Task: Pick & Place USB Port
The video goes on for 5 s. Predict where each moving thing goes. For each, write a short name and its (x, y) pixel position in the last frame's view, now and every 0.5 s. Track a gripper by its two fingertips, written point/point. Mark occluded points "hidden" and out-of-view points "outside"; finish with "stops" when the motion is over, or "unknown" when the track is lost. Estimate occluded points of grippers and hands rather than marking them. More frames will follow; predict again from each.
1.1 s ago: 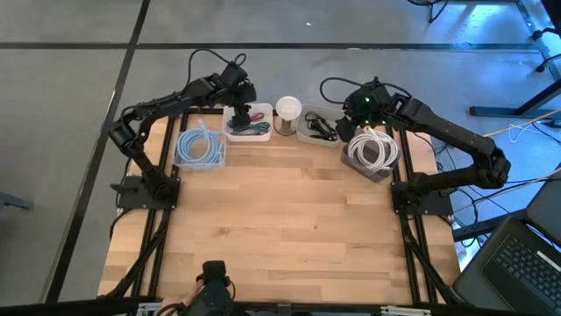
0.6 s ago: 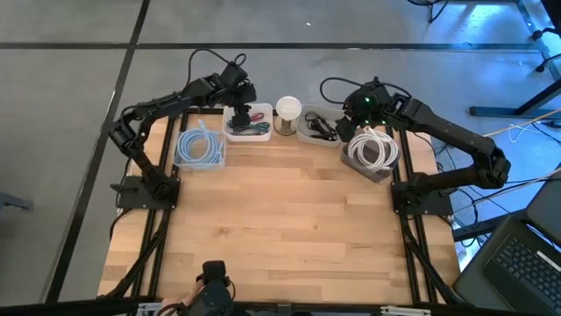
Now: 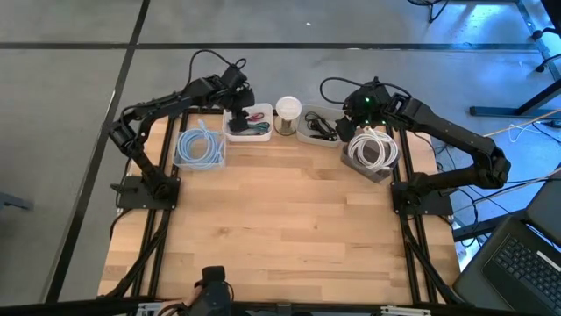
robot's left gripper: (247, 107)/(248, 114) (246, 107)/(247, 114) (251, 112)/(251, 119) (235, 130)/(235, 137) (211, 148)/(210, 155) (217, 154)/(216, 161) (222, 164)/(221, 170) (223, 168)/(223, 175) stops
robot's right gripper: (336, 122)/(344, 114) (336, 122)/(344, 114) (332, 122)/(339, 113) (332, 132)/(337, 121) (351, 150)/(353, 140) (350, 162)/(351, 152) (354, 169)/(354, 158) stops

